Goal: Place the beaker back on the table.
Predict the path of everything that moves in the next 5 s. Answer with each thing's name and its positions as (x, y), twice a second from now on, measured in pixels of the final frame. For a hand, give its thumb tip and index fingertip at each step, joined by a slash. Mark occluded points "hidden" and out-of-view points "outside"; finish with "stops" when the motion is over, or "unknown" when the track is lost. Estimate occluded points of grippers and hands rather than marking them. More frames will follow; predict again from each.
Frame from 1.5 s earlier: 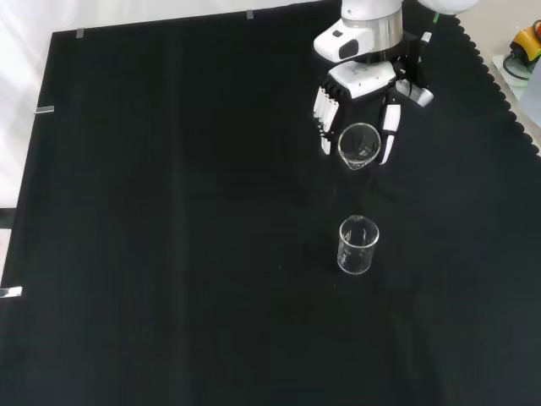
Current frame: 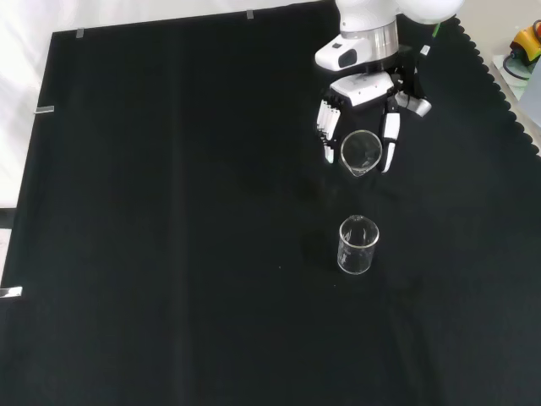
clear glass beaker: (360, 154) (358, 158) (356, 162) (353, 167) (347, 173) (345, 177) (343, 178) (342, 180) (341, 181) (341, 185) (341, 187)
white five-fingered robot hand: (383, 172)/(332, 163) (381, 177)/(330, 167) (378, 182)/(328, 170) (374, 187)/(325, 173) (370, 193)/(321, 178) (368, 195)/(320, 183) (366, 197)/(318, 184) (363, 198)/(317, 186) (361, 200)/(316, 187) (362, 204)/(317, 190) (362, 206)/(317, 192)

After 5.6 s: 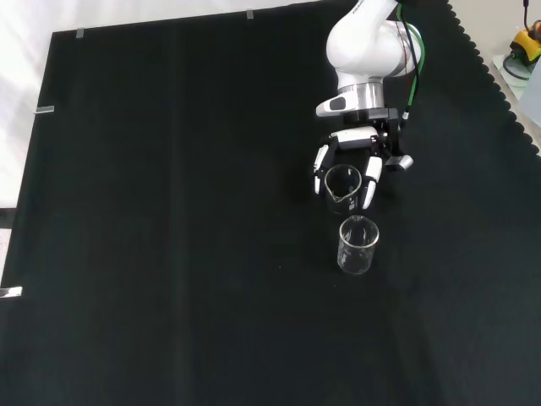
white five-fingered robot hand: (363, 208)/(319, 195) (364, 210)/(320, 195) (367, 210)/(322, 197) (366, 206)/(320, 194) (362, 201)/(315, 188) (361, 198)/(313, 185) (359, 196)/(309, 183) (357, 194)/(306, 182) (359, 189)/(306, 176) (364, 181)/(310, 167) (368, 172)/(313, 159)

